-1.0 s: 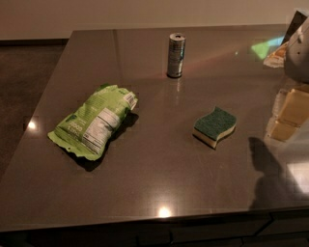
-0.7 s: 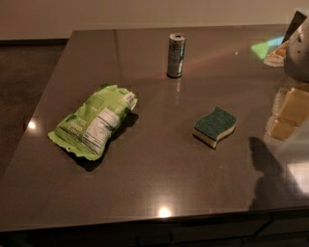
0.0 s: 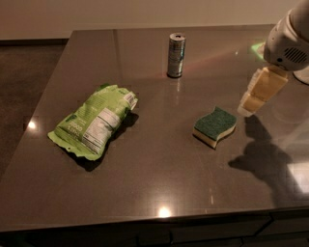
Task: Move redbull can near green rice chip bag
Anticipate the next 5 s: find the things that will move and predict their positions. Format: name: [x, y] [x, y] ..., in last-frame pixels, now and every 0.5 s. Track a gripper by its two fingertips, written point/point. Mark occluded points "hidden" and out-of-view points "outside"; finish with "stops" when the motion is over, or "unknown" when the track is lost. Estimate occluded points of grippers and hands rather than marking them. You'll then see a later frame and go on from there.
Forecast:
redbull can: [176, 55] [176, 55] [176, 55] [176, 55] [176, 55] [176, 55] [176, 55] [177, 55] [178, 54] [174, 53] [170, 51]
robot gripper: [243, 113]/[247, 96] [226, 94]/[230, 81] [213, 80]/[218, 68] [203, 69]/[208, 59] [192, 63]/[199, 53] [181, 59]/[189, 49] [170, 55]/[179, 45] [166, 53]/[175, 45] [169, 50]/[174, 46] [166, 49]/[170, 44] [163, 49]/[167, 43]

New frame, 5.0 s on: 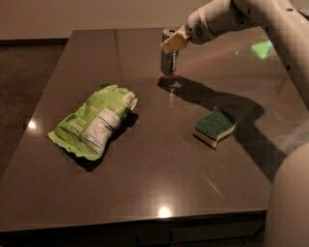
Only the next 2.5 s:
redbull can: [170, 51] [160, 55] [151, 59] [144, 64] [140, 68] [136, 72]
robot gripper: [163, 49]/[167, 43] [153, 54]/[157, 47] [144, 60]/[148, 51] [137, 65]/[141, 55] [134, 69]/[137, 59] [131, 74]/[133, 63]

